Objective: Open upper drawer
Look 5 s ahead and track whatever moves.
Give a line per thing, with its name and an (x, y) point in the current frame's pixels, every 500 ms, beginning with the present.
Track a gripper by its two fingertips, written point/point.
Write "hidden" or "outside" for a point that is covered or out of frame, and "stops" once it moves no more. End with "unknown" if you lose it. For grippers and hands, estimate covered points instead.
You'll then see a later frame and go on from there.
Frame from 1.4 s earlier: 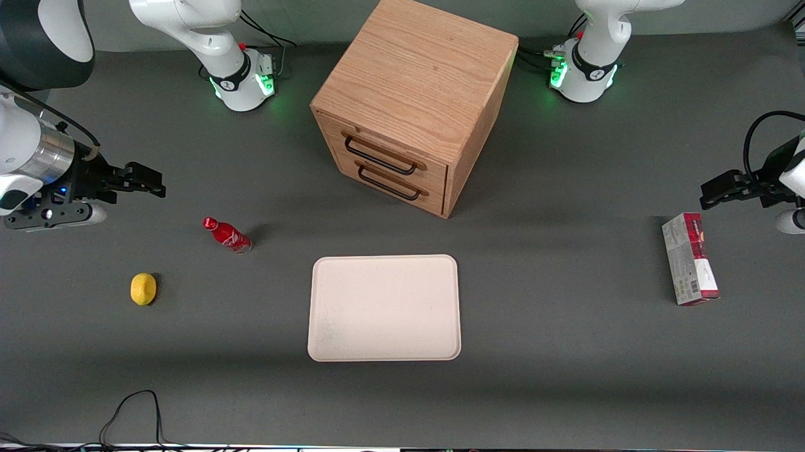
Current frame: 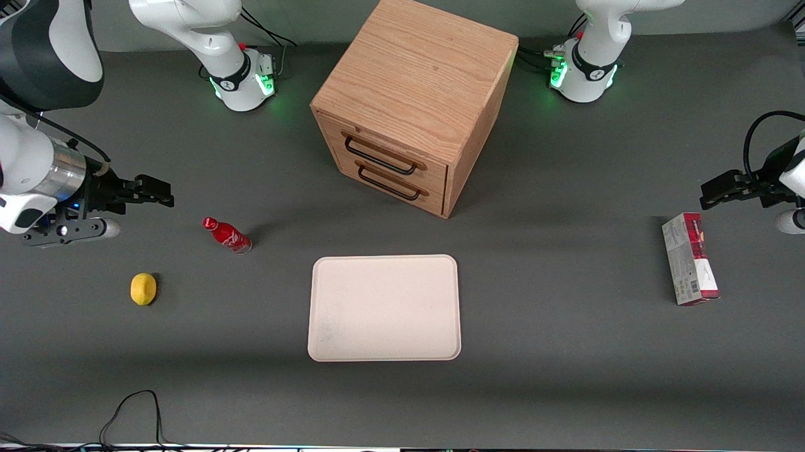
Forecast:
gripper: (127, 209)/(171, 203) (165, 218)/(206, 207) (197, 244)/(232, 227) (233, 241)/(269, 220) (290, 226)/(321, 194) (341, 205)/(363, 168) (356, 188)/(371, 150) (357, 187)/(372, 150) (364, 187)/(378, 151) (364, 189)/(379, 153) (366, 192)/(380, 157)

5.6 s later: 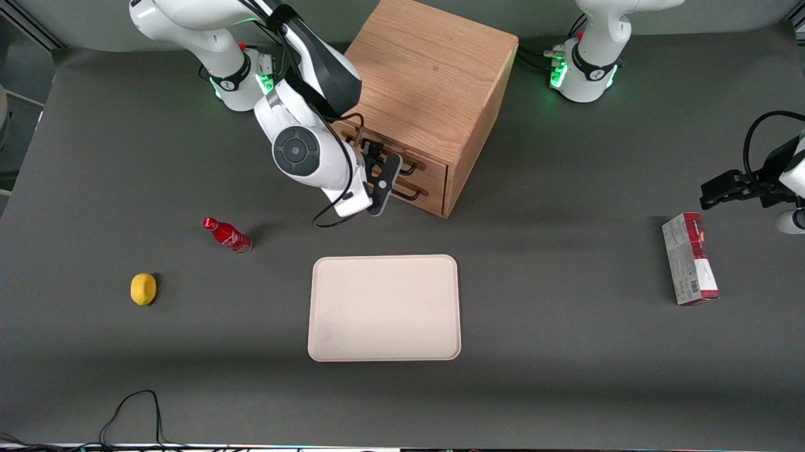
wooden upper drawer with black handle: (410, 103) (407, 108) (403, 116) (398, 125) (393, 133) (389, 141) (385, 147) (382, 153) (378, 160) (374, 167) (370, 175)
gripper: (365, 196)/(379, 160) (359, 202)/(374, 167) (352, 211)/(368, 176) (346, 220)/(362, 185) (344, 228)/(361, 193) (343, 237)/(359, 201) (336, 245)/(353, 210) (330, 253)/(347, 217) (325, 263)/(342, 226) (319, 269)/(336, 232) (313, 278)/(330, 241)

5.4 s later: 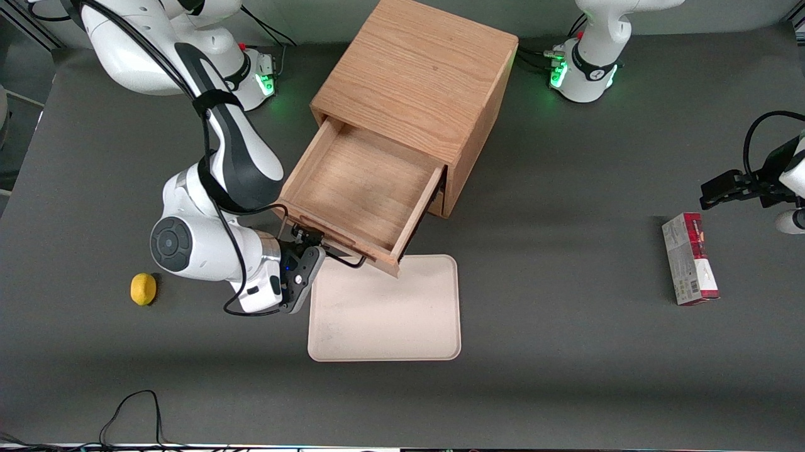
wooden upper drawer with black handle: (366, 182) (364, 187) (361, 191) (359, 195) stops
gripper: (307, 285)/(325, 249) (300, 294)/(319, 257) (296, 297)/(315, 260) (295, 300)/(315, 263) (291, 301)/(311, 265) (290, 302)/(309, 266) (290, 301)/(309, 264) (280, 309)/(300, 272) (277, 303)/(297, 264) (231, 292)/(256, 256) (154, 264)/(191, 238)

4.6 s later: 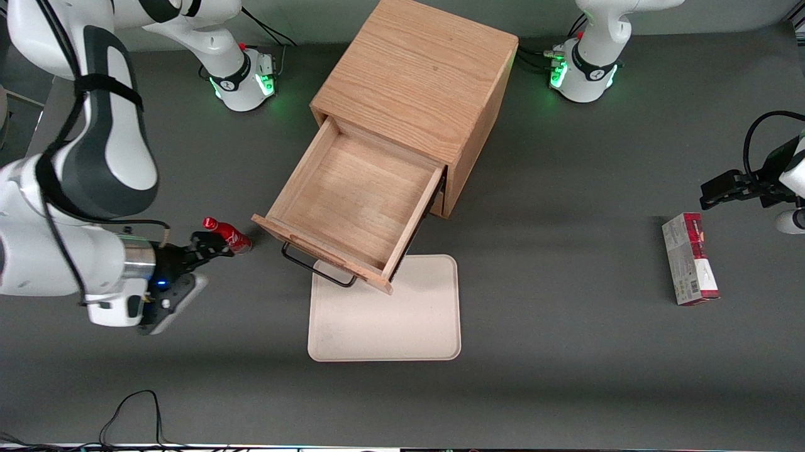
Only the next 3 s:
gripper: (203, 285)/(232, 254) (146, 247)/(185, 224) (125, 204)/(167, 196) (111, 190)/(154, 183) (113, 161)/(155, 153) stops

